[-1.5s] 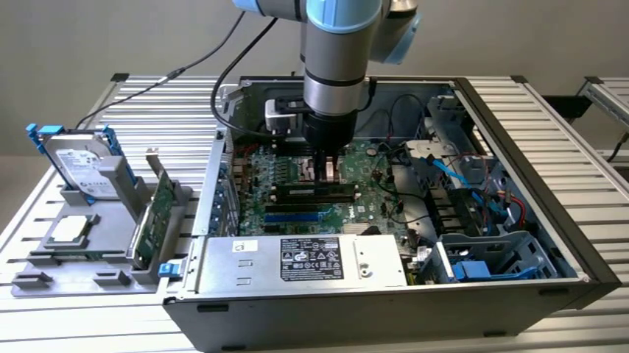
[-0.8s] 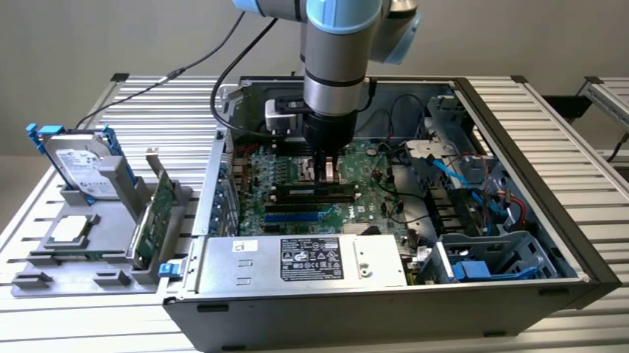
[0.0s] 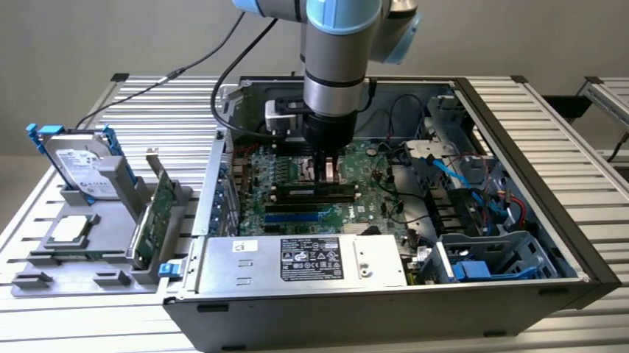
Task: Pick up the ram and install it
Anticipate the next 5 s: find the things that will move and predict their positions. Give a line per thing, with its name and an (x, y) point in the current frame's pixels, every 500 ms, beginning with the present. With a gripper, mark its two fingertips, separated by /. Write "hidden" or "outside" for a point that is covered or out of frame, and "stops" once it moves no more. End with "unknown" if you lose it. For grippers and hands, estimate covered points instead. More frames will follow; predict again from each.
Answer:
gripper: (320, 191)/(320, 193) (320, 192)/(320, 193) (320, 192)/(320, 193) (320, 192)/(320, 194) (320, 192)/(320, 194) (319, 189)/(320, 198) (318, 186)/(320, 199) (318, 182)/(320, 195) (317, 179)/(319, 191) (317, 174)/(319, 187) (317, 176)/(318, 180)

